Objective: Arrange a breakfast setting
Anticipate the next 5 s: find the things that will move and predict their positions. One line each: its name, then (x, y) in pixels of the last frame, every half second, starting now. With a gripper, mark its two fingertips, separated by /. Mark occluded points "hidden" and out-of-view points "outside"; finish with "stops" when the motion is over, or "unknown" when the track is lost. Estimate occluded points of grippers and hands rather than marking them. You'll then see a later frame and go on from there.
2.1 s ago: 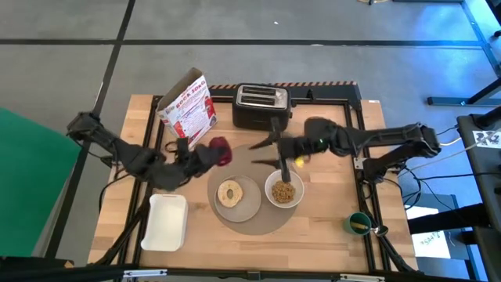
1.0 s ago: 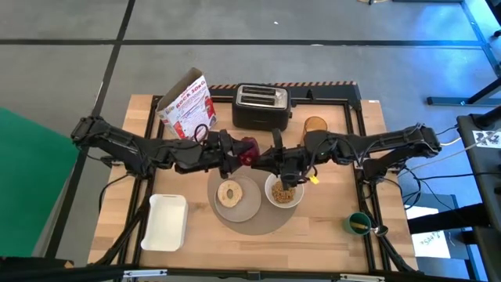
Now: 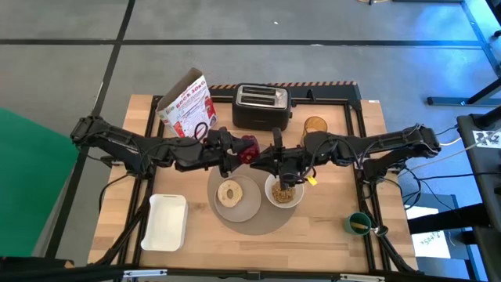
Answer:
red apple: (247, 150) (247, 151) (246, 149) (245, 147) (258, 147) (274, 148) (269, 147) (265, 144) (259, 148) (246, 176) (250, 199)
robot's left gripper: (252, 157)/(254, 145) (252, 158)/(254, 146) (252, 157)/(254, 145) (251, 152)/(253, 141) (247, 144)/(251, 137) (244, 133)/(248, 158) (270, 132)/(274, 159) (273, 130)/(276, 154) (268, 131)/(272, 150) (252, 172)/(253, 188) (260, 197)/(258, 212)
robot's right gripper: (249, 162)/(248, 158) (248, 159)/(248, 155) (247, 160)/(247, 159) (247, 159)/(247, 159) (254, 155)/(254, 155) (273, 148)/(273, 148) (268, 140)/(268, 140) (262, 136)/(262, 136) (264, 131)/(264, 127) (283, 119)/(285, 110) (277, 123)/(279, 114)

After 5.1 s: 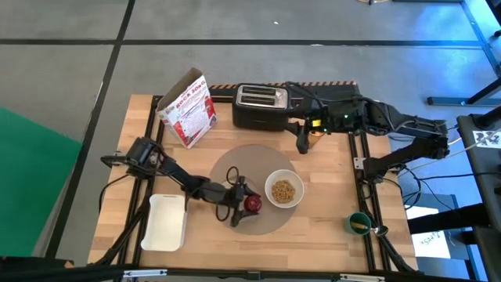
robot's left gripper: (261, 198)/(259, 214) (260, 193)/(260, 210) (262, 188)/(261, 209) (258, 146)/(260, 168) (259, 136)/(264, 157) (259, 136)/(264, 157) (258, 142)/(262, 163) (257, 144)/(261, 165) (256, 140)/(261, 161) stops
robot's right gripper: (277, 123)/(280, 114) (278, 127)/(281, 117) (297, 130)/(304, 119) (332, 185)/(337, 175) (367, 222)/(371, 211) (382, 232)/(390, 223) (379, 232)/(390, 224) (375, 232)/(387, 226) (380, 234)/(392, 228) (378, 233)/(386, 229) (380, 234)/(387, 231)

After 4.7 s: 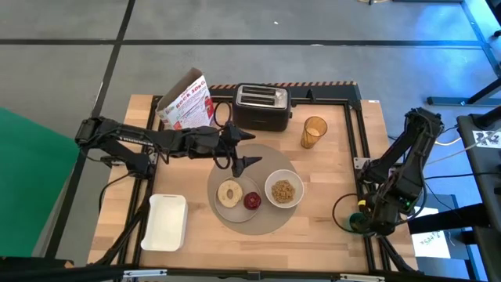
green cup: (357, 224) (357, 224) (354, 228) (352, 231) (349, 230) (330, 229) (322, 228) stops
wooden-handled spoon: hidden hidden hidden (364, 231) (360, 225) (326, 196) (303, 178) (279, 170) (266, 164) (264, 159) (259, 157)
robot's left gripper: (256, 137)/(262, 158) (256, 137)/(262, 157) (255, 136)/(262, 157) (255, 135)/(262, 155) (256, 137)/(261, 158) (259, 145)/(261, 161) (268, 159)/(265, 172) (259, 168)/(258, 177) (261, 158)/(261, 164) (263, 166)/(262, 171) (260, 157)/(260, 158)
robot's right gripper: (379, 234)/(386, 231) (380, 234)/(387, 231) (384, 234)/(386, 233) (384, 233)/(384, 233) (385, 232)/(385, 232) (354, 209)/(354, 209) (305, 186)/(305, 186) (286, 166)/(286, 166) (285, 164)/(285, 164) (280, 153)/(280, 153) (282, 149)/(282, 147)

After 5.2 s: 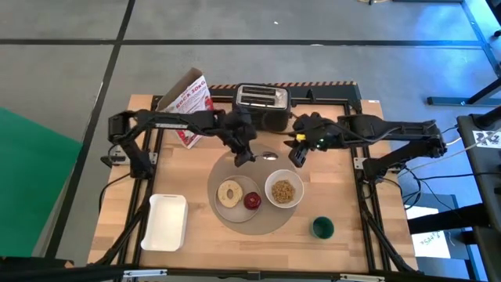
wooden-handled spoon: (255, 157) (247, 163) stops
robot's left gripper: (255, 159)/(256, 160) (249, 165)/(249, 166) (249, 156)/(251, 161) (251, 129)/(251, 133) (227, 164)/(226, 164) (205, 164)/(205, 164) (200, 163)/(200, 163) (200, 165)/(200, 165) (199, 168)/(199, 168) stops
robot's right gripper: (284, 143)/(287, 137) (286, 143)/(292, 134) (290, 139)/(298, 129) (298, 133)/(298, 132) (305, 155)/(305, 154) (327, 152)/(327, 152) (320, 156)/(320, 156) (312, 161)/(312, 161) stops

